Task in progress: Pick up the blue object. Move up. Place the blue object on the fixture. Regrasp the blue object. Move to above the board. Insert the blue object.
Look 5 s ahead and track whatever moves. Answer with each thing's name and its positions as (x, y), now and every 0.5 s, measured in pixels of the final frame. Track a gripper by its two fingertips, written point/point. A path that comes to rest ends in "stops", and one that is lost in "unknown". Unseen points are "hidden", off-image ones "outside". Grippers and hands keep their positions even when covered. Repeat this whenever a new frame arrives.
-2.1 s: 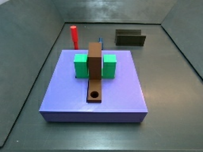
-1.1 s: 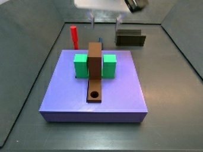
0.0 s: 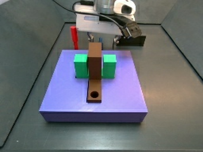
blue hexagonal peg: (101, 45) (101, 45) (103, 44) (102, 44) (103, 43) (105, 39) (106, 31) (112, 27) (119, 24) (125, 23) (131, 27)
gripper: (113, 49)/(93, 47) (113, 50)/(93, 48) (107, 50)/(98, 49) (106, 49)/(97, 48) (107, 48)/(98, 47) (109, 40)/(100, 39) (110, 35)/(101, 34) (117, 29)/(108, 28) (124, 24)/(115, 23) (130, 20)/(120, 20) (137, 27)/(127, 26)

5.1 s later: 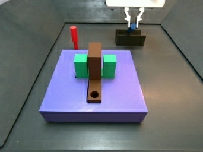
blue hexagonal peg: (132, 28) (134, 29) (135, 31) (134, 31) (132, 31) stops
gripper: (137, 28)/(128, 28) (138, 31)/(129, 31) (141, 32)/(132, 32) (140, 29)/(131, 29) (138, 30)/(128, 30) (144, 29)/(123, 30) (149, 23)/(126, 26) (153, 20)/(130, 26) (154, 18)/(132, 26) (152, 16)/(130, 21) (152, 13)/(130, 16)

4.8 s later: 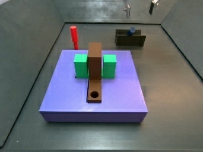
gripper: (150, 13)/(128, 17) (149, 22)/(128, 25) (137, 28)/(117, 33) (143, 26)/(123, 30) (145, 28)/(125, 32) (143, 29)/(123, 32) (142, 31)/(122, 33) (136, 32)/(127, 33) (136, 32)/(127, 33) (136, 32)/(127, 34) (141, 17)/(131, 19)

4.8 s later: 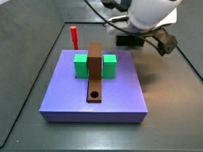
blue hexagonal peg: hidden (137, 0) hidden hidden hidden (95, 0) (88, 3) (88, 30) (91, 63) (94, 65) (95, 67)
gripper: (137, 32)/(128, 33) outside outside outside outside outside outside (94, 18)/(66, 14) (104, 56)/(76, 56) (109, 54)/(82, 58) (106, 62)/(83, 66)

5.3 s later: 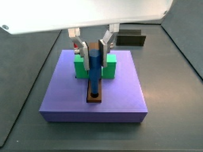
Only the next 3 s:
blue hexagonal peg: (95, 70) (94, 73) (94, 75) (95, 77) (95, 81) (94, 86) (94, 88)
gripper: (105, 63)/(84, 66) (102, 65)/(82, 69) (103, 69)/(83, 73) (105, 69)/(86, 73) (105, 77)/(87, 80) (103, 81)/(86, 85) (102, 85)/(85, 89)

